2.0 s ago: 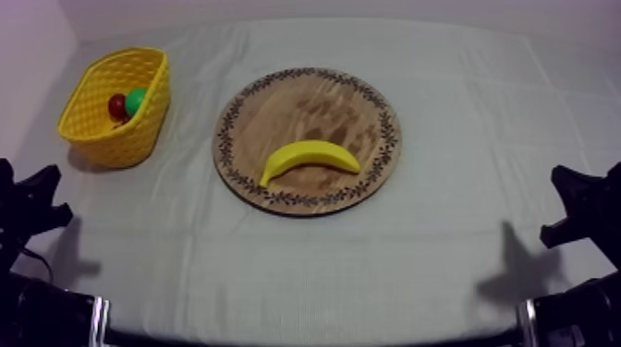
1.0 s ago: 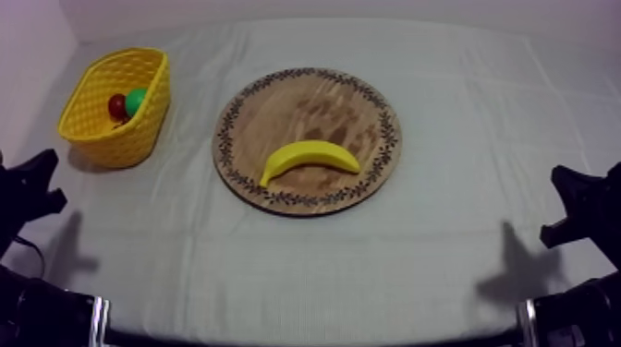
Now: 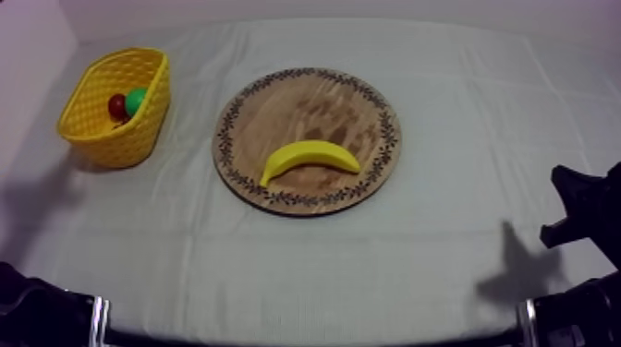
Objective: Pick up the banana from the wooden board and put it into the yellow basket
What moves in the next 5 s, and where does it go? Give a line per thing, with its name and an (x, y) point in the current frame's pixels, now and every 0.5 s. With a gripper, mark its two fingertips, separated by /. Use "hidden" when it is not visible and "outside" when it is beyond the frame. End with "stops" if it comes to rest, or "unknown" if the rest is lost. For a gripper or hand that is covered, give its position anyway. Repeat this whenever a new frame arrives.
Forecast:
robot's left gripper: outside outside outside outside (276, 49)/(276, 49) (266, 56)/(268, 63) (240, 47)/(258, 92) (245, 75)/(261, 120) (270, 109)/(287, 150) (289, 123)/(306, 161) (295, 129)/(311, 165)

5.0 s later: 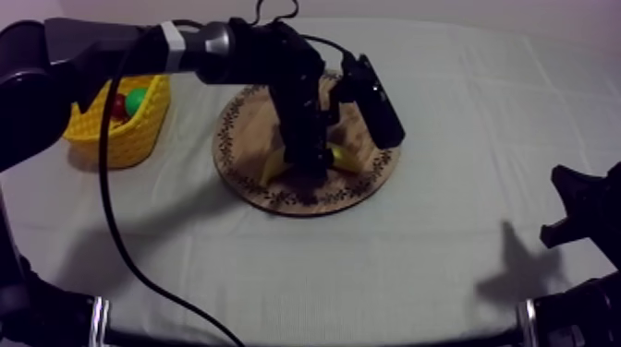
yellow banana: (310, 156) (310, 156) (305, 147) (268, 106) (181, 59) (131, 27) (105, 18) (98, 48) (97, 75) (102, 91) (112, 112)
dark red round fruit: (118, 106) (118, 106) (118, 106) (118, 106) (118, 106) (118, 106) (118, 106) (118, 106) (118, 106) (120, 102) (123, 94)
robot's left gripper: (295, 129)/(311, 165) (297, 135)/(309, 163) (297, 137)/(304, 155) (265, 92)/(277, 108) (168, 65)/(184, 77) (112, 23)/(132, 24) (92, 6)/(111, 4) (88, 61)/(105, 60) (89, 86)/(106, 86) (85, 86)/(107, 86) (77, 77)/(114, 77)

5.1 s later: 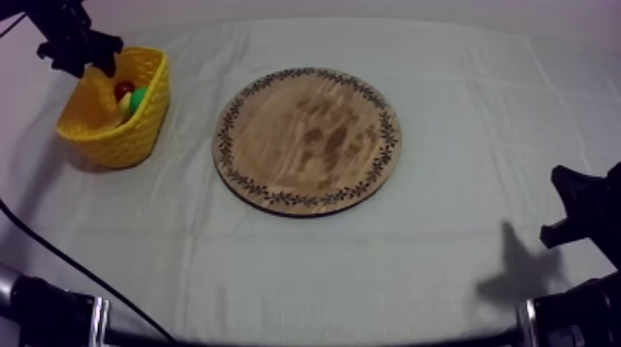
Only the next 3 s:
robot's left gripper: (78, 74)/(113, 74) (90, 45)/(94, 45) (62, 30)/(62, 30) (23, 69)/(23, 69) (27, 135)/(27, 135) (55, 169)/(55, 169) (59, 174)/(59, 174)

